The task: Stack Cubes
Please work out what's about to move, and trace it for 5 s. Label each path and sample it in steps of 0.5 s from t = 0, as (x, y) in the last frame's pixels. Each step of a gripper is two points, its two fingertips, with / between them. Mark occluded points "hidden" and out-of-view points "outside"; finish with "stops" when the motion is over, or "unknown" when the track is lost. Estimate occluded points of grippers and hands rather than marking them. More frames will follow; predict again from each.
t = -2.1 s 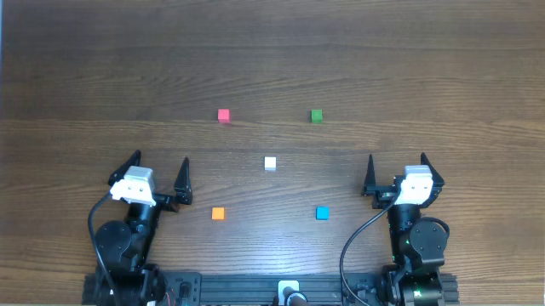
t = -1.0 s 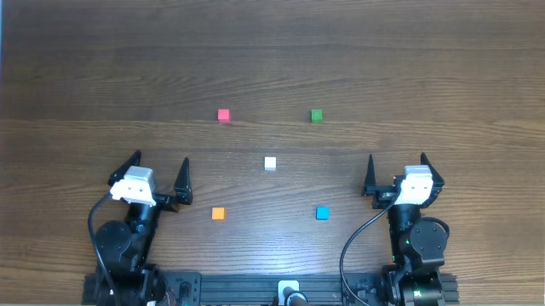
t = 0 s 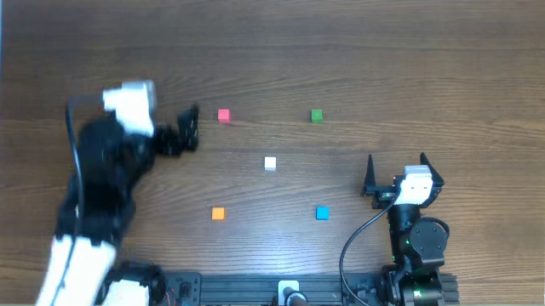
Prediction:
robot's left gripper: (149, 103)/(194, 105) (199, 93)/(238, 91) (206, 115)/(240, 113) (210, 115)/(239, 114) (213, 115)/(234, 115) (218, 115)/(230, 115) (222, 118)/(230, 118) (260, 135)/(270, 135) (269, 155)/(278, 155) (269, 157)/(278, 157) (267, 160)/(276, 159)

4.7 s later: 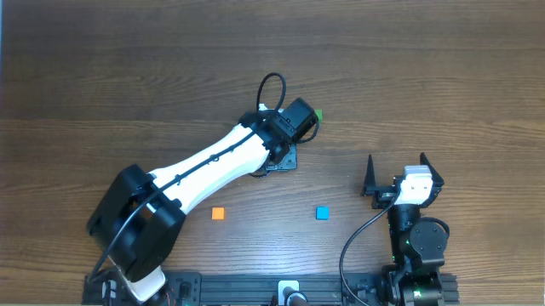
robot's left gripper: (268, 159)/(277, 158) (267, 159)/(275, 159) (267, 158)/(276, 157) (267, 159)/(276, 158) (267, 159)/(276, 159) (267, 159)/(276, 159) (265, 159)/(278, 159) (253, 156)/(292, 153) (234, 166)/(279, 166) (201, 208)/(240, 207) (207, 207)/(243, 206)

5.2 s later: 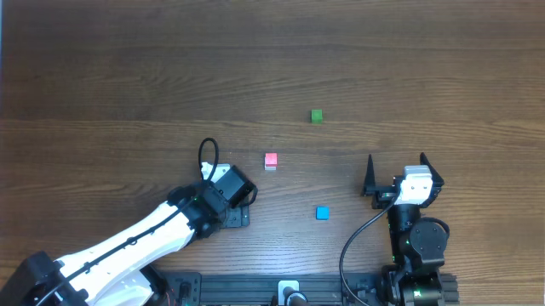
robot's left gripper: (208, 208)/(241, 206) (210, 211)/(240, 209) (216, 212)/(234, 211) (220, 212)/(230, 212) (223, 210)/(232, 209) (255, 160)/(265, 159) (263, 158)/(273, 157) stops

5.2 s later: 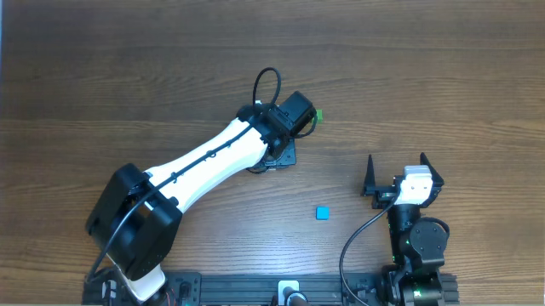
robot's left gripper: (267, 157)/(276, 156) (255, 157)/(287, 154) (227, 114)/(273, 104) (132, 77)/(178, 61) (126, 128)/(173, 133) (130, 140)/(179, 151) (136, 147)/(182, 157) (144, 152)/(188, 162) stops
robot's right gripper: (372, 157)/(419, 155) (372, 157)/(419, 155) (372, 157)/(419, 155) (372, 157)/(419, 155) (372, 157)/(419, 155) (372, 157)/(419, 155) (372, 157)/(419, 155) (372, 157)/(419, 155) (372, 156)/(420, 154) (375, 152)/(423, 142) (381, 138)/(441, 117)

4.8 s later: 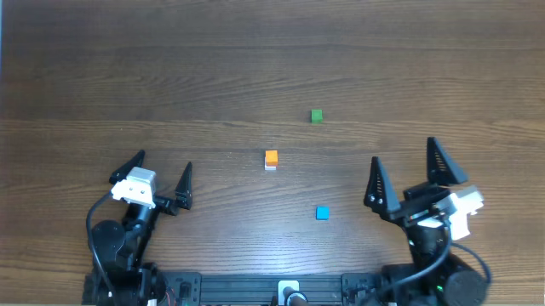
robot's right gripper: (378, 158)/(430, 139) (370, 78)/(427, 63) (307, 60)/(351, 55) (300, 100)/(340, 99) (300, 118)/(336, 118) (302, 114)/(334, 114) (302, 116)/(328, 115) (308, 118)/(322, 117) (314, 117)/(316, 117) (310, 124)/(314, 124) (270, 147)/(275, 147)

